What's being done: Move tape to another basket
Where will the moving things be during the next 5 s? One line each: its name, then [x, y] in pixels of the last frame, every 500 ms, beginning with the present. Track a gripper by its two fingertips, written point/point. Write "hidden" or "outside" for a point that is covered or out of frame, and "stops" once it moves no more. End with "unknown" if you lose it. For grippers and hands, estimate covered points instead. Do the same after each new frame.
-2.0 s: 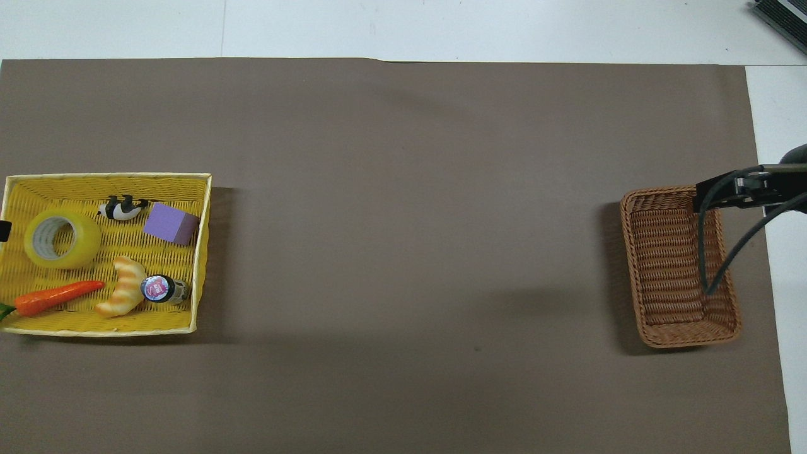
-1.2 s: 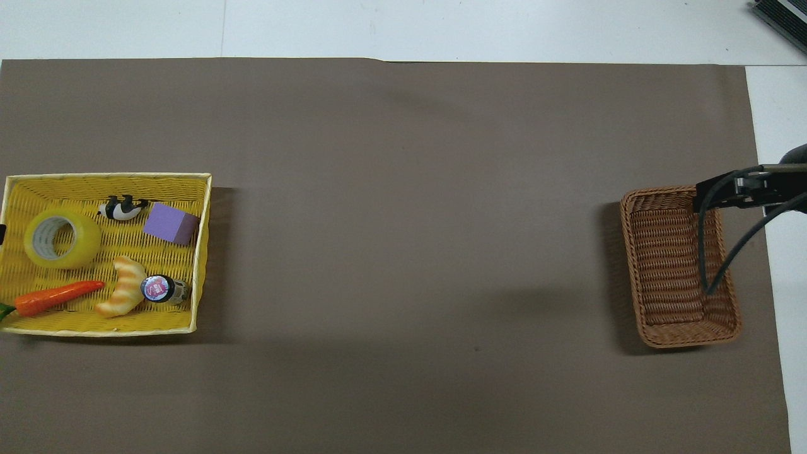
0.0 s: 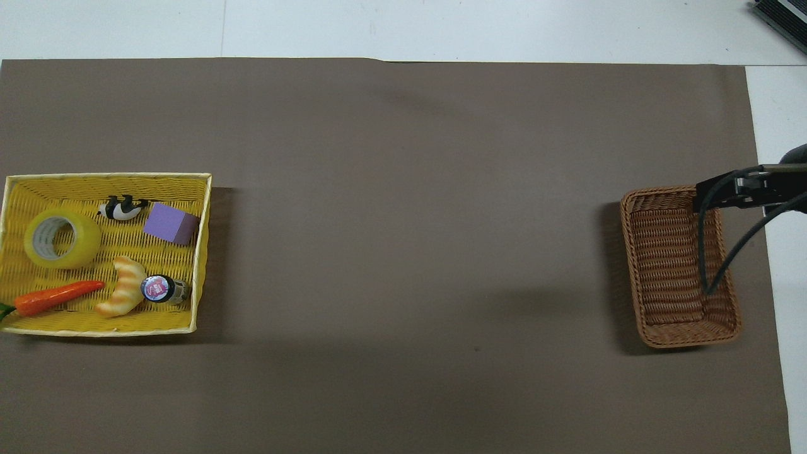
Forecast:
yellow tape roll: [63, 238] [63, 238] [63, 238] [63, 238] [63, 238] [63, 238] [63, 238] [64, 238] [51, 229] [85, 227] [201, 217]
robot's left gripper: outside outside outside outside outside [35, 221]/outside [49, 231]/[20, 225] [49, 237]/[36, 235] [27, 224]/[16, 221] [68, 222]/[57, 219] [181, 215]/[170, 214]
robot's right gripper: [766, 207]/[699, 204] [766, 207]/[699, 204] [766, 207]/[699, 204] [766, 207]/[699, 204] [766, 210]/[699, 207] [742, 219]/[679, 216] [695, 212]/[642, 204] [618, 210]/[571, 203] [564, 211]/[521, 205] [540, 205]/[498, 198] [497, 200]/[459, 191]

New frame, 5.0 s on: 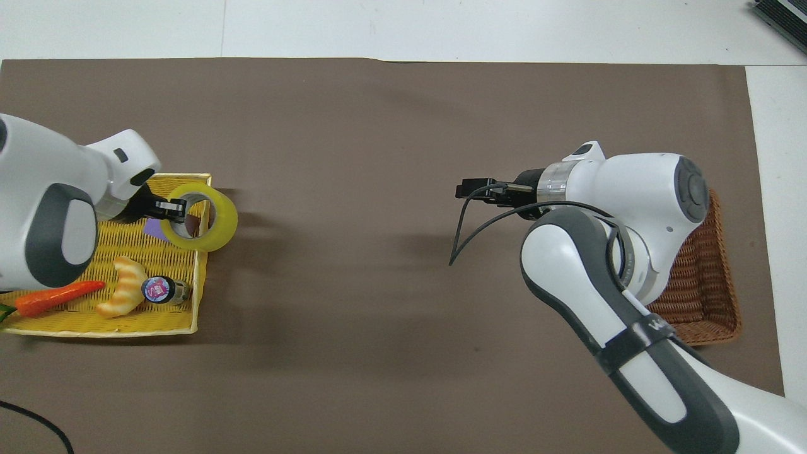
yellow tape roll: [199, 217] [290, 233] [347, 247] [389, 246] [395, 236] [396, 233] [395, 232] [395, 231] [403, 224] [428, 212] [479, 219]
robot's left gripper: [180, 215]/[169, 214] [288, 229]/[277, 230] [329, 250]/[318, 251] [373, 249]/[363, 251] [377, 238]/[367, 241] [378, 236]/[368, 238] [381, 215]/[359, 221] [381, 191]/[336, 205] [321, 181]/[274, 194] [209, 184]/[151, 188] [89, 179]/[17, 175]
robot's right gripper: [498, 200]/[460, 191] [459, 205]/[424, 197] [429, 218]/[397, 211] [417, 224]/[387, 215] [406, 221]/[385, 215] [407, 219]/[387, 212] [407, 220]/[387, 212] [403, 227]/[386, 220] [408, 223]/[391, 216] [439, 199]/[421, 192] [485, 209]/[462, 204]

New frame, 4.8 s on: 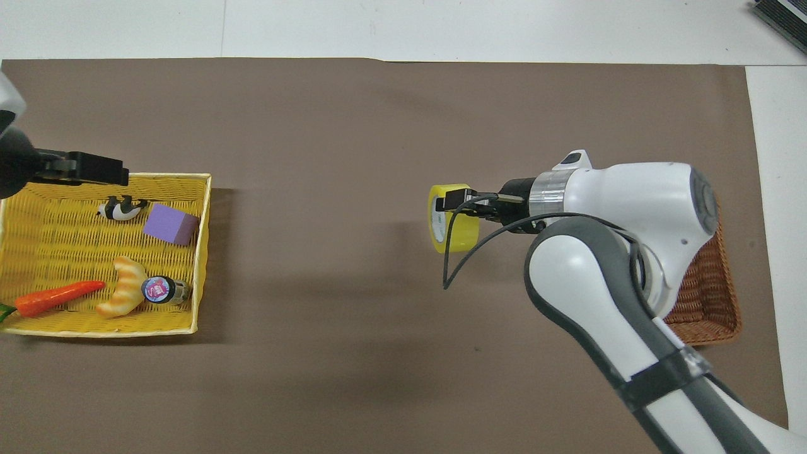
yellow tape roll: [454, 218] [537, 221] [615, 240] [676, 262] [691, 277] stops
robot's left gripper: [124, 175]/[56, 174] [41, 193]/outside [29, 196]/outside stops
robot's right gripper: [460, 210]/[438, 204] [543, 208]/[518, 205] [618, 221]/[590, 214] [683, 254]/[655, 245] [694, 268]/[666, 260] [728, 246]/[679, 236] [731, 202]/[673, 200] [745, 196]/[678, 193] [770, 203]/[698, 202] [774, 210]/[703, 208] [778, 210]/[707, 208]

